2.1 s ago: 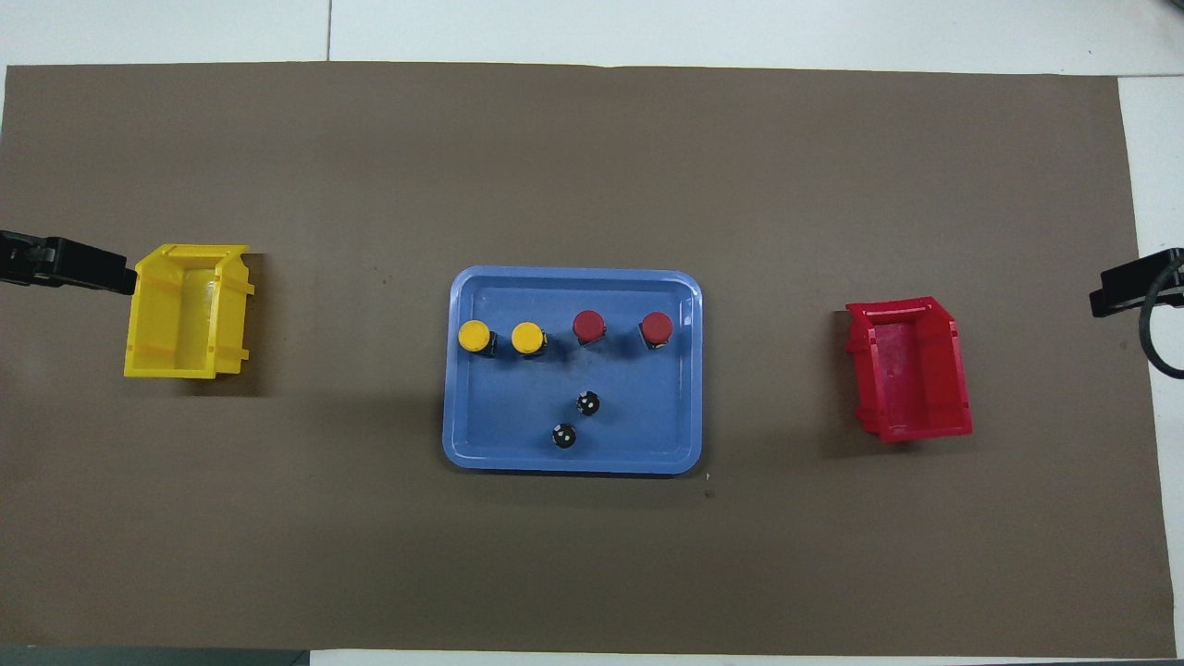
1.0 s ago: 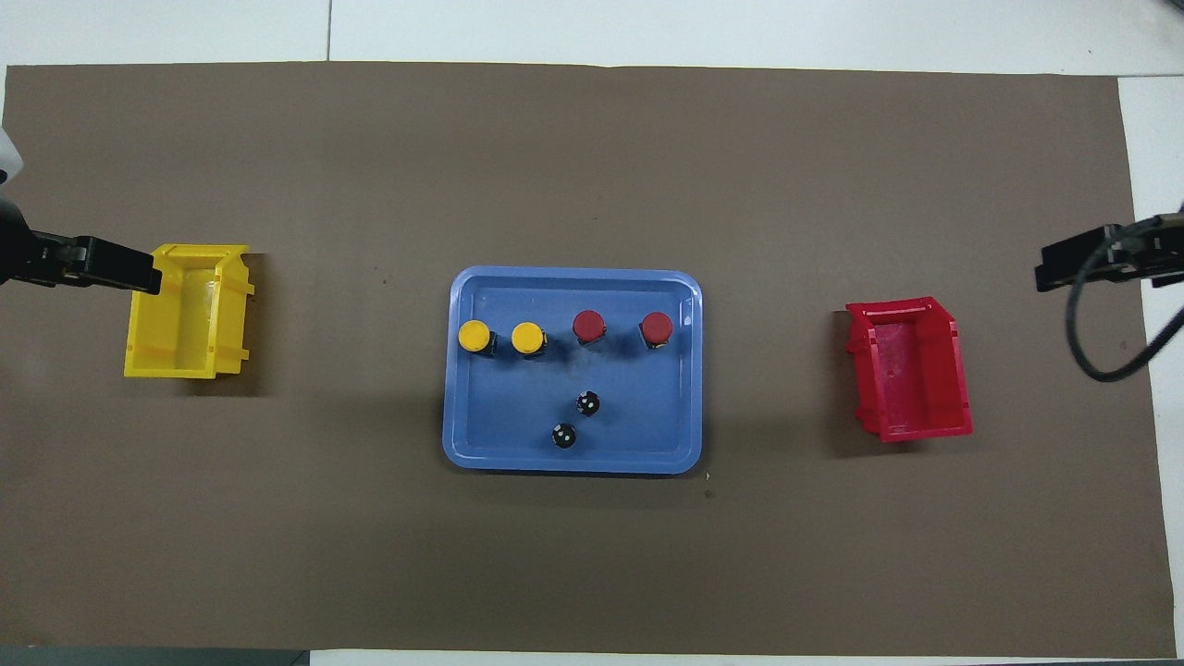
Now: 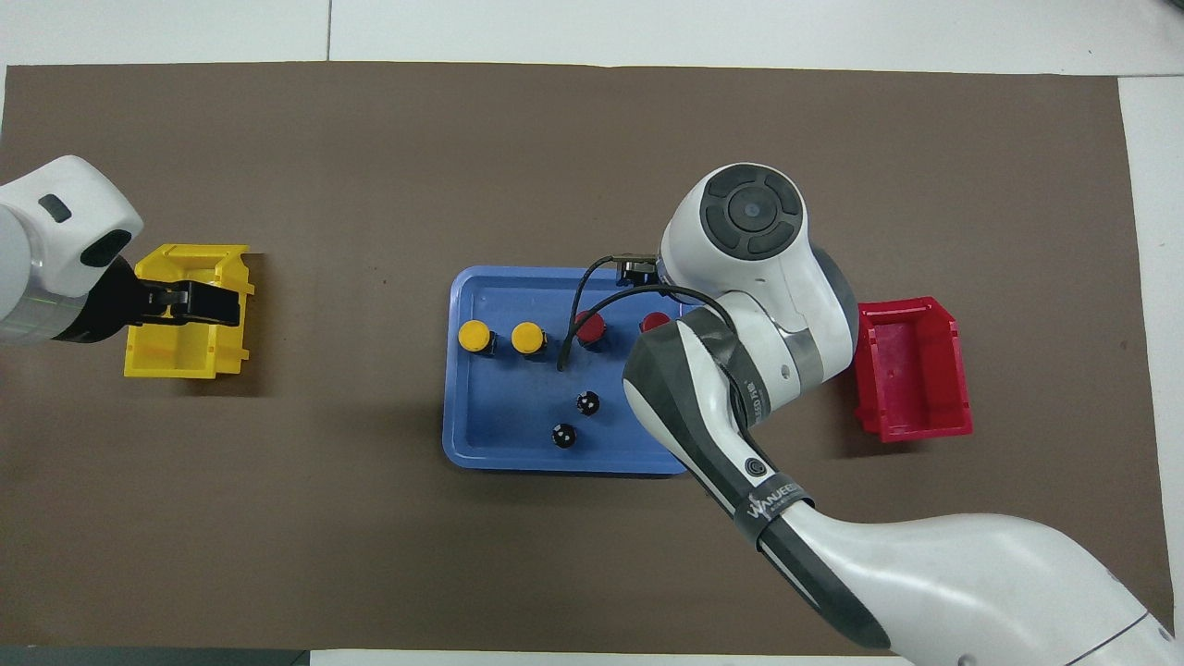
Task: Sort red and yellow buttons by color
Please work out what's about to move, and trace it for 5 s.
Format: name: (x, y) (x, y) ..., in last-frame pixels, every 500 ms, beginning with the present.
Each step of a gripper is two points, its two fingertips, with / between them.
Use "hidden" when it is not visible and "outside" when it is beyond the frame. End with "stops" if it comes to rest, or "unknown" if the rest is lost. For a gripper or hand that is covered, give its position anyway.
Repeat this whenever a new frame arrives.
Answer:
red button: (655, 329) (655, 329) hidden hidden (786, 319) (962, 356) (944, 377) hidden hidden (916, 396) hidden
yellow button: (475, 337) (475, 337) (475, 337) (475, 337) (475, 337) (475, 337) (475, 337) (472, 334) (403, 311) (160, 272) (154, 299)
robot's left gripper: (229, 311)/(139, 313) (330, 305)/(247, 322) (326, 301)/(243, 319) (328, 296)/(245, 314) (419, 300)/(344, 317) (480, 316)/(413, 333) (497, 322)/(433, 338) (488, 326)/(459, 333) (427, 297)/(396, 303) (172, 260)/(138, 263) (162, 291)/(131, 291)
robot's right gripper: (708, 288)/(642, 283) (687, 313)/(631, 310) (683, 321)/(641, 319) (676, 320)/(646, 319) (857, 294)/(821, 294) (989, 352)/(954, 353) (959, 366)/(927, 367) (944, 381)/(913, 383) (942, 386)/(907, 388) (960, 365)/(914, 368) (757, 273)/(707, 272)

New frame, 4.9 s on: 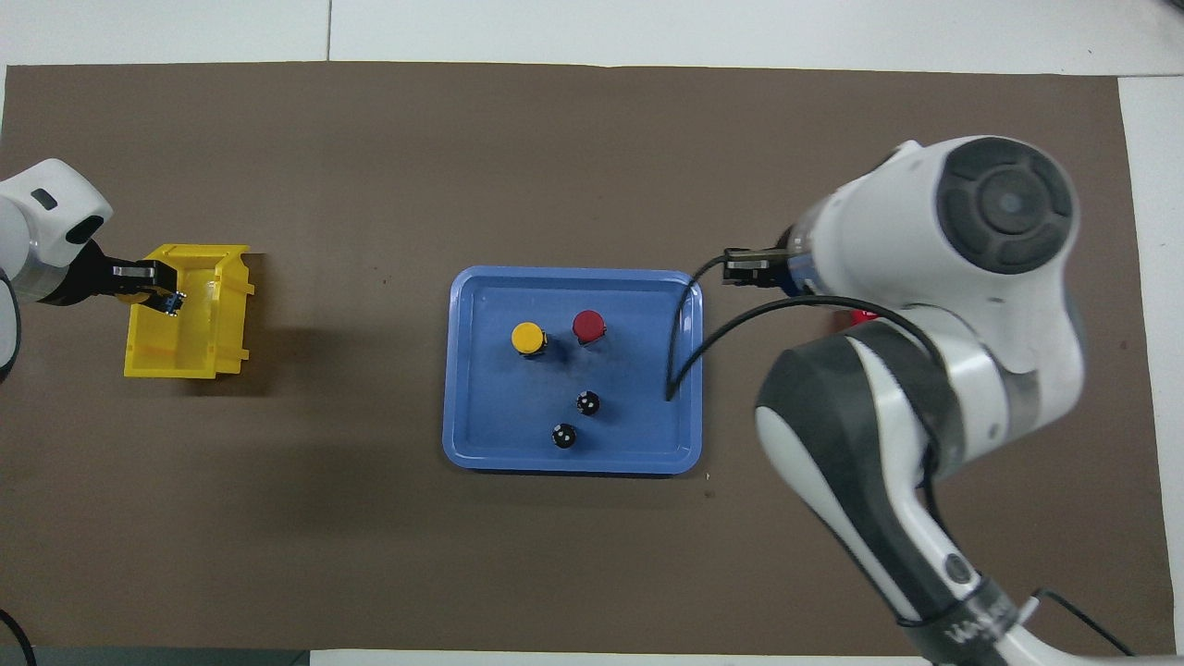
red button: (588, 327) (588, 327) hidden hidden hidden hidden (951, 324) (924, 335) (908, 341) stops
yellow button: (152, 296) (173, 324) (179, 331) (179, 331) hidden hidden (179, 331) (179, 331) (179, 331) hidden (179, 331)
yellow button: (529, 339) (529, 339) (529, 339) (529, 339) (529, 339) (529, 339) (529, 339) hidden hidden (357, 259) (212, 243)
robot's left gripper: (158, 286)/(126, 287) (193, 321)/(164, 321) (205, 324)/(159, 324) (185, 297)/(124, 297) (247, 254)/(163, 261) (481, 299)/(406, 315) (545, 320)/(475, 331) (559, 330)/(495, 341) (535, 328)/(509, 333) (442, 274)/(412, 280) (191, 231)/(159, 232)
robot's right gripper: (787, 276)/(737, 275) (629, 295)/(585, 292) (615, 314)/(569, 313) (612, 327)/(572, 327) (635, 292)/(604, 290) (925, 281)/(887, 284) (978, 326)/(944, 330) (942, 330)/(910, 333) (924, 339)/(894, 342) (939, 339)/(883, 344) (1031, 308)/(948, 315)

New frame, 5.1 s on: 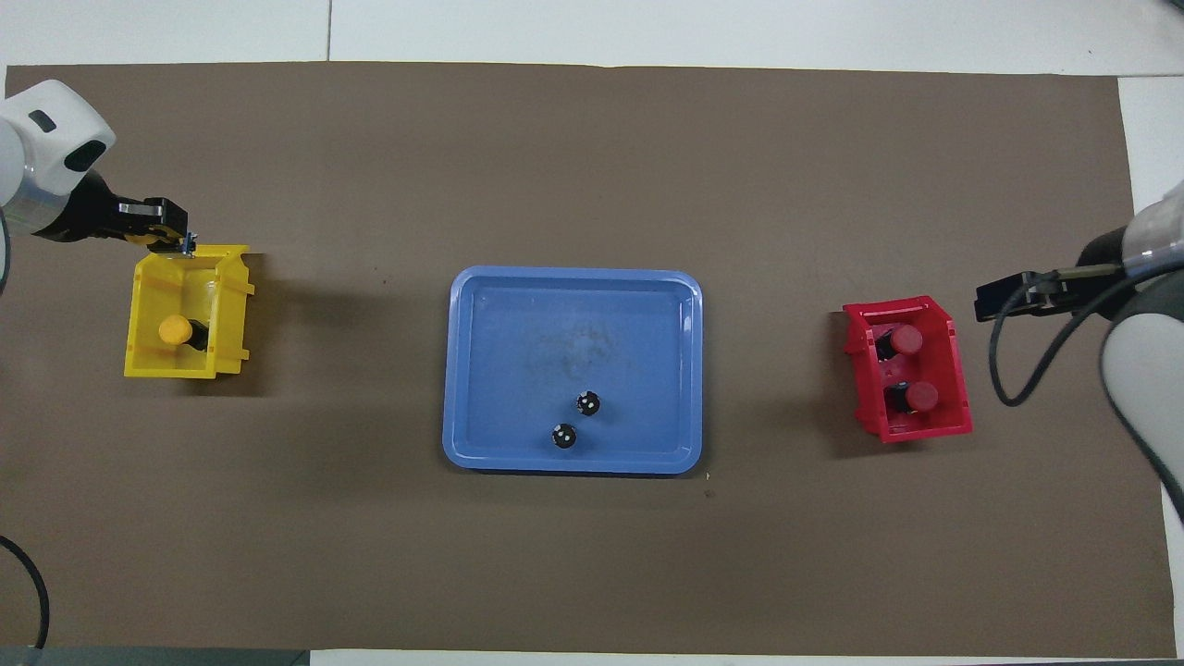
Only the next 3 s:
yellow button: (159, 237) (165, 257) (177, 274) stops
robot's left gripper: (167, 232)/(135, 233) (178, 248)/(148, 248) (190, 269)/(162, 269) (197, 274)/(170, 274) (201, 275)/(167, 276) (192, 257)/(140, 258) (155, 240)/(70, 237)
robot's right gripper: (1088, 303)/(997, 307) outside/(1091, 299) outside/(1103, 310) stops

